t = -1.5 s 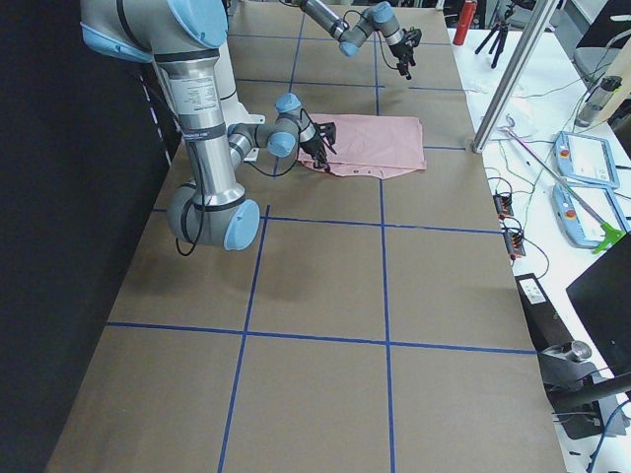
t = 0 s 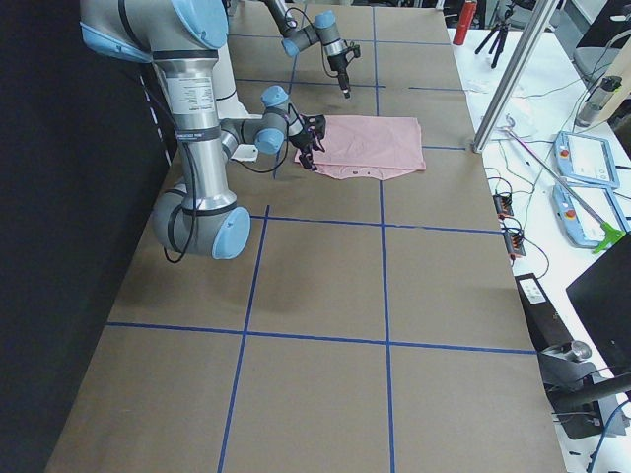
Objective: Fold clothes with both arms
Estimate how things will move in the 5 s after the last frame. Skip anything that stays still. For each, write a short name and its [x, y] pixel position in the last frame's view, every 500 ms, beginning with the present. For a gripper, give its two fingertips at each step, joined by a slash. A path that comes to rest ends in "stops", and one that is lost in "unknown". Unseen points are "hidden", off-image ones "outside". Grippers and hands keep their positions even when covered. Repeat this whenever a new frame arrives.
robot's left gripper: [349, 94]/[348, 100] [309, 105]/[312, 110] [301, 112]/[303, 115] [303, 114]/[306, 117] stops
robot's right gripper: [318, 151]/[316, 170] [318, 149]/[316, 168] [318, 149]/[316, 168] [318, 149]/[316, 168] [318, 150]/[316, 169] [318, 150]/[316, 169] [318, 150]/[316, 169] [312, 142]/[306, 159] stops

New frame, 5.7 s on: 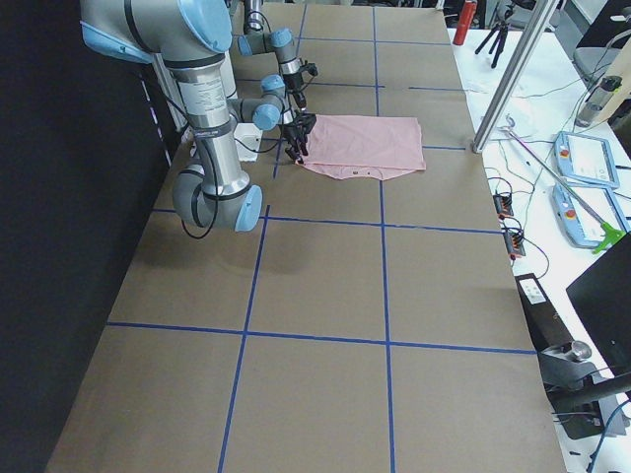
pink garment: [363, 146] [363, 146] [352, 143] [340, 141] [333, 140] [333, 141] [334, 143] stops
robot's left gripper: [305, 118]/[305, 118] [305, 118]/[305, 118] [304, 116]/[305, 116] [296, 94]/[296, 94] [286, 68]/[286, 68] [308, 77]/[308, 78] [334, 84]/[334, 85] [348, 100]/[348, 100] [353, 105]/[353, 105] [375, 102]/[376, 107] [377, 95]/[378, 105]
robot's right gripper: [306, 156]/[302, 164] [305, 159]/[304, 160] [306, 156]/[306, 156] [299, 135]/[299, 135] [289, 124]/[289, 124] [302, 128]/[302, 129] [330, 136]/[330, 136] [343, 144]/[343, 145] [348, 148]/[348, 148] [371, 152]/[370, 155] [380, 146]/[381, 159]

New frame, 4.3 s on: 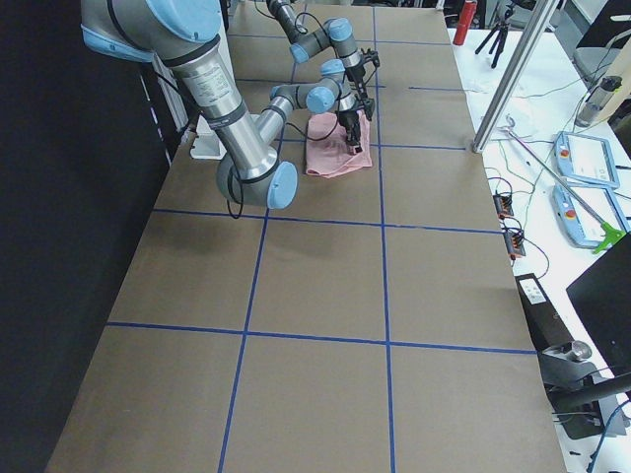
robot's left gripper: [366, 104]/[367, 107] [377, 97]/[378, 106] [376, 92]/[376, 102] [374, 62]/[371, 72] [375, 26]/[367, 37] [365, 13]/[359, 24] outside/[361, 9] outside outside stops
robot's right gripper: [359, 151]/[359, 152] [379, 149]/[379, 159] [378, 142]/[379, 156] [382, 144]/[386, 161] [386, 185]/[396, 205] [359, 251]/[368, 277] [349, 288]/[351, 319] [340, 308]/[340, 343] [334, 312]/[333, 348] [333, 312]/[333, 348] [326, 319]/[324, 355]

